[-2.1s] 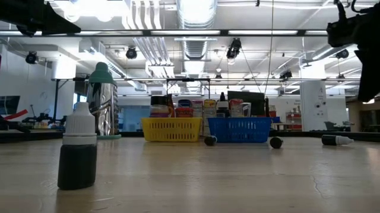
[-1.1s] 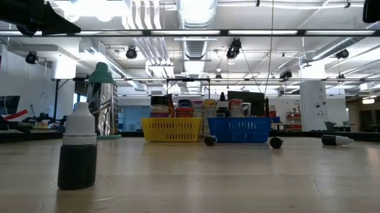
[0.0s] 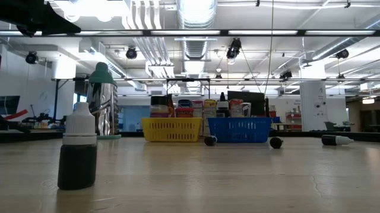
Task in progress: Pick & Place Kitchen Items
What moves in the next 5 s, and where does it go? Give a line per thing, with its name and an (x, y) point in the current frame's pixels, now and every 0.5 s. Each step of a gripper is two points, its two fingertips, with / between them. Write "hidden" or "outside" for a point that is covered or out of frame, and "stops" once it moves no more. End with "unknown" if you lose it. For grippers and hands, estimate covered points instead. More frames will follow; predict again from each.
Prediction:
robot's left gripper: (82, 30)/(82, 30) (82, 30)/(82, 30) (82, 30)/(82, 30) (82, 30)/(82, 30) (82, 30)/(82, 30) (82, 30)/(82, 30) (84, 36)/(84, 33) (63, 41)/(42, 32) (46, 107)/(10, 106) (37, 169)/outside (80, 175)/outside

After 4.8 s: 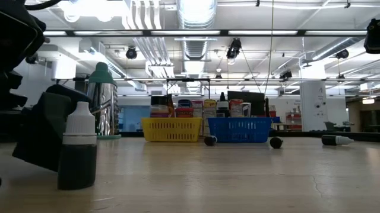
dark dropper bottle with white cap: (78, 148) (78, 148) (77, 148) (81, 146) (125, 103) (177, 47) (186, 41) (196, 34) (199, 26) (206, 24) (218, 32)
robot's left gripper: (70, 182)/outside (97, 168)/(27, 188) (104, 175)/(51, 195) (94, 183)/(66, 194) (148, 126)/(139, 125) (190, 62)/(190, 55) (197, 50)/(196, 42) (201, 51)/(201, 43) (209, 35)/(209, 27) stops
robot's right gripper: outside outside outside (369, 112)/(368, 116) outside/(260, 13) outside outside/(218, 8) outside/(201, 9) (195, 1)/(198, 17) (196, 6)/(198, 15) (197, 9)/(198, 14)

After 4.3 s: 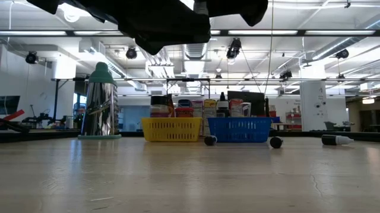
dark dropper bottle with white cap: (201, 21) (213, 28) (225, 36) (234, 51) (239, 76) (241, 90) (240, 96) (239, 105) (236, 120) hidden hidden
robot's left gripper: (209, 35)/(209, 27) (210, 33)/(210, 25) (206, 43)/(205, 33) (177, 46)/(177, 36) (159, 42)/(157, 29) (158, 41)/(156, 29) (159, 37)/(157, 24) stops
robot's right gripper: (195, 2)/(198, 16) (197, 9)/(198, 13) (207, 19)/(207, 22) (226, 33)/(227, 35) (235, 67)/(236, 67) (233, 80)/(234, 81) (232, 93)/(234, 93) (235, 99)/(237, 100) (232, 118)/(235, 118) (232, 120)/(234, 120) (231, 122)/(233, 122)

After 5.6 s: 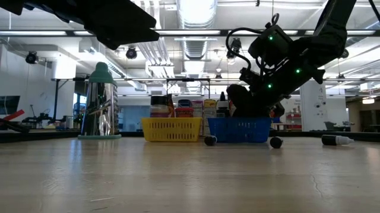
robot's right gripper: (230, 123)/(234, 123) (230, 117)/(233, 117) (233, 86)/(237, 87) (247, 35)/(247, 36) (269, 25)/(269, 25) (318, 48)/(318, 48) (369, 101)/(370, 101) outside (375, 115)/outside (367, 112)/(373, 112) (367, 122)/(375, 122)

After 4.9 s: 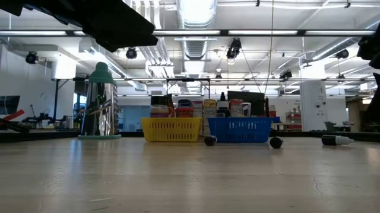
dark dropper bottle with white cap: (337, 140) (337, 140) (337, 140) (337, 140) (337, 140) (331, 140) (327, 140) (318, 139) (325, 139) (313, 139) (316, 139)
robot's right gripper: (367, 121)/(375, 121) (360, 123)/(368, 124) (355, 137)/(366, 136) (346, 148)/(356, 145) (347, 148)/(355, 145) (342, 150)/(348, 149) (339, 148)/(341, 147) (341, 145)/(341, 145) (346, 116)/(349, 116) (314, 103)/(323, 104) (294, 128)/(310, 128)

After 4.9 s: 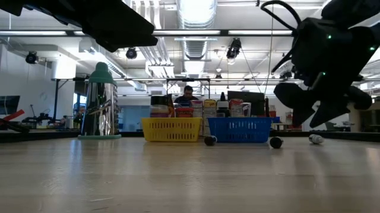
dark dropper bottle with white cap: (316, 139) (319, 139) (316, 139) (310, 139) (311, 139) (313, 138) (337, 125) (341, 65) (319, 13) (310, 1) hidden
robot's left gripper: (157, 41)/(155, 28) (157, 41)/(155, 28) (157, 41)/(155, 28) (157, 41)/(155, 29) (157, 41)/(155, 29) (157, 41)/(155, 29) (157, 41)/(155, 29) (157, 42)/(155, 29) (153, 46)/(147, 24) (151, 56)/(140, 35) (178, 26)/outside
robot's right gripper: (293, 127)/(309, 127) (305, 132)/(323, 132) (303, 146)/(325, 146) (311, 147)/(330, 147) (309, 146)/(325, 146) (315, 146)/(321, 145) (341, 128)/(346, 126) (342, 70)/(344, 73) (327, 13)/(325, 20) outside/(325, 1) outside

